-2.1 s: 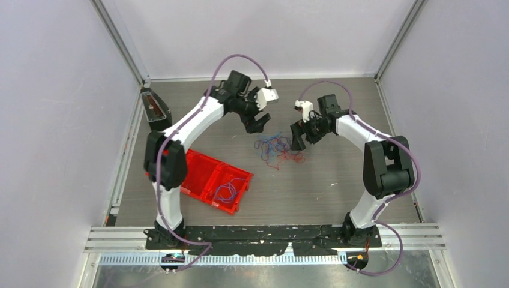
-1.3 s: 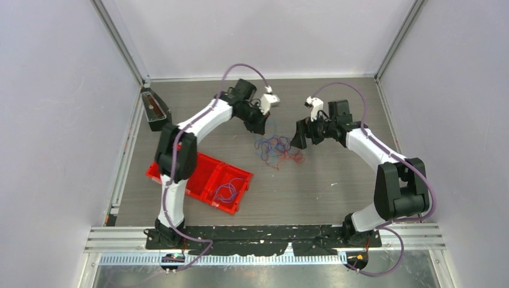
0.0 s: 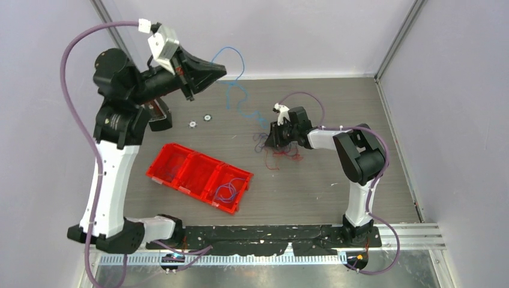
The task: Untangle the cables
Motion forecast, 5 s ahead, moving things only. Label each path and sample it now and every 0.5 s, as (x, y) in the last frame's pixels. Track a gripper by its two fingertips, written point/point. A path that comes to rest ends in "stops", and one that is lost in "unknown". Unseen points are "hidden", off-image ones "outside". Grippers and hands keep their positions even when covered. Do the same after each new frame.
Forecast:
blue cable: (238, 88) (230, 150) (230, 184) (227, 191) stops
robot's left gripper: (227, 68)/(227, 69) (225, 143)/(225, 143) (224, 187)/(224, 188) (225, 189)/(225, 190) (219, 177)/(225, 193) (223, 166)/(228, 182) (235, 166)/(236, 174) (233, 177)/(233, 179) (229, 188)/(229, 188) (229, 192)/(228, 193) (230, 177)/(228, 196)
robot's right gripper: (265, 144)/(269, 143) (267, 137)/(279, 131) (277, 136)/(290, 130) (279, 139)/(291, 132) (282, 139)/(295, 132) stops

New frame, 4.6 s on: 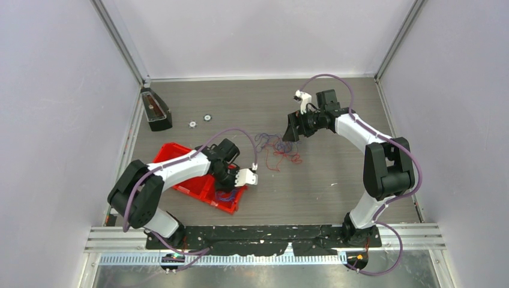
purple cable: (285, 146) (285, 146) (285, 146) (286, 148) (287, 150) (288, 150) (290, 150) (290, 150) (290, 150) (291, 152) (298, 155)
robot's left gripper: (229, 191)/(229, 192) (230, 174)/(228, 195) (227, 149)/(234, 172) (240, 139)/(253, 149) (272, 157)/(281, 166) (273, 160)/(281, 171) (259, 122)/(268, 127) (261, 138)/(270, 140) (265, 143)/(268, 143) (267, 139)/(267, 139) (234, 84)/(234, 84)
robot's right gripper: (284, 139)/(296, 133) (285, 140)/(297, 134) (287, 137)/(300, 129) (283, 147)/(289, 143) (282, 154)/(284, 154) (288, 150)/(289, 150) (288, 144)/(289, 144) (288, 145)/(289, 145) (289, 145)/(289, 145) (291, 148)/(291, 148) (304, 149)/(304, 149)

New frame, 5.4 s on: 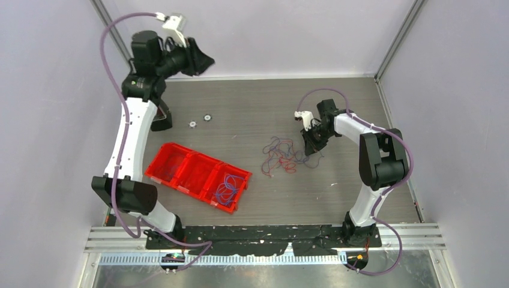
purple cable: (278, 148) (276, 150) (274, 150) (272, 153) (262, 138) (243, 113) (197, 68) (181, 110) (177, 153) (176, 166) (165, 163)
red cable: (280, 160) (278, 160) (276, 161) (277, 162) (270, 159) (264, 156) stops
purple cable: (303, 158) (298, 153) (293, 149) (290, 145) (289, 149) (290, 152) (294, 153) stops
robot's left gripper: (209, 59)/(215, 60) (269, 133)/(275, 136) (279, 130)/(282, 137) (284, 138)/(286, 145) (265, 124)/(265, 125) (229, 85)/(229, 86) (199, 38)/(199, 38) (190, 78)/(191, 78) (178, 136)/(179, 137) (165, 138)/(166, 138) (163, 143)/(163, 143)
robot's right gripper: (306, 154)/(307, 154) (297, 150)/(298, 150) (291, 142)/(291, 142) (287, 140)/(287, 140) (290, 142)/(291, 141) (298, 148)/(298, 148) (308, 151)/(308, 151) (302, 154)/(311, 145) (297, 135)/(309, 123) (299, 139)/(310, 126) (298, 140)/(310, 127)

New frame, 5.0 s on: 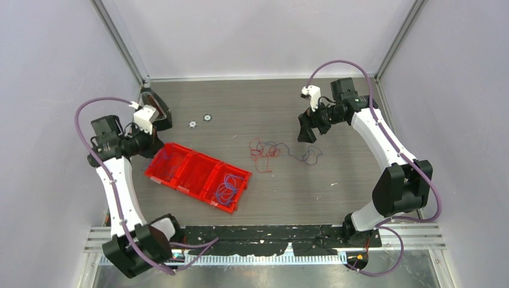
red cable: (264, 154) (264, 154) (264, 154) (264, 154) (264, 154) (264, 154) (264, 154) (264, 155) (264, 156) (264, 157) (251, 125)
robot's left gripper: (163, 143)/(163, 144) (162, 147)/(162, 147) (156, 130)/(156, 130) (161, 165)/(161, 165) (162, 165)/(171, 169) (151, 132)/(172, 144) (219, 136)/(234, 149) (262, 145)/(278, 151) (267, 151)/(282, 152) (266, 152)/(279, 154) (272, 119)/(272, 119)
robot's right gripper: (298, 140)/(310, 127) (299, 142)/(310, 129) (297, 143)/(309, 131) (297, 142)/(309, 131) (298, 144)/(310, 132) (299, 154)/(309, 143) (294, 160)/(300, 154) (296, 157)/(297, 157) (296, 158)/(296, 158) (298, 158)/(298, 158) (301, 158)/(301, 158)

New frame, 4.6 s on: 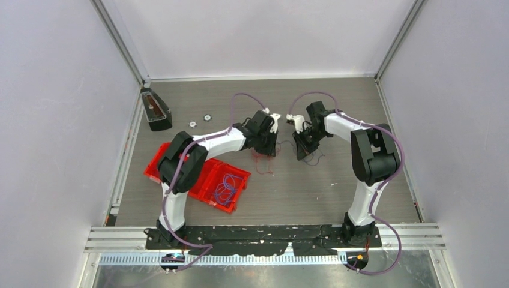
red cable: (264, 157) (245, 113) (231, 128) (217, 145) (216, 158) (201, 156) (184, 156) (185, 156) (187, 163) (190, 168) (192, 171)
purple cable: (299, 153) (301, 146) (303, 147) (305, 148) (305, 148) (305, 148) (305, 148) (306, 148) (306, 149) (307, 149) (299, 139)
robot's left gripper: (275, 154)/(275, 155) (245, 88)/(246, 89) (211, 89)/(211, 89) (217, 134)/(217, 134) (223, 149)/(223, 149) (209, 147)/(209, 147) (193, 148)/(193, 149) (193, 135)/(193, 135) (197, 156)/(197, 156) (199, 167)/(199, 167) (193, 141)/(208, 155)
robot's right gripper: (298, 159)/(299, 158) (303, 158)/(303, 158) (308, 158)/(308, 157) (308, 158)/(308, 157) (308, 158)/(309, 158) (309, 158)/(309, 158) (309, 158)/(310, 158) (310, 159)/(310, 158) (310, 158)/(310, 158) (308, 160)/(308, 160) (301, 147)/(301, 147)

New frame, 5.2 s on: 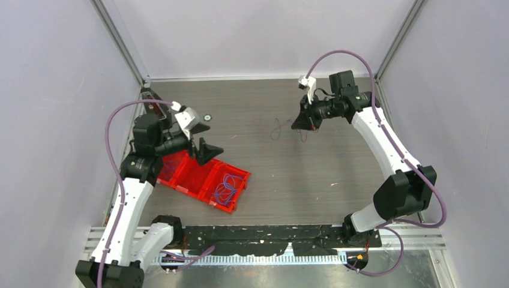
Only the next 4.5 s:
purple cable: (292, 130) (270, 123) (267, 126) (264, 133) (255, 140) (244, 148) (233, 161) (226, 182) (191, 170) (170, 165)
robot's left gripper: (211, 128)/(223, 148) (248, 117)/(258, 142) (262, 113)/(274, 141) (266, 129)/(269, 136) (263, 132)/(263, 133) (254, 132)/(254, 133) (230, 161)/(230, 161) (228, 180)/(228, 181) (208, 145)/(208, 146) (173, 151)/(173, 151)
robot's right gripper: (291, 127)/(292, 127) (270, 118)/(270, 118) (259, 123)/(259, 122) (258, 123)/(258, 122) (259, 121)/(259, 121) (261, 137)/(262, 134) (271, 152)/(278, 132) (276, 152)/(285, 132) (280, 155)/(289, 135) (280, 155)/(289, 135)

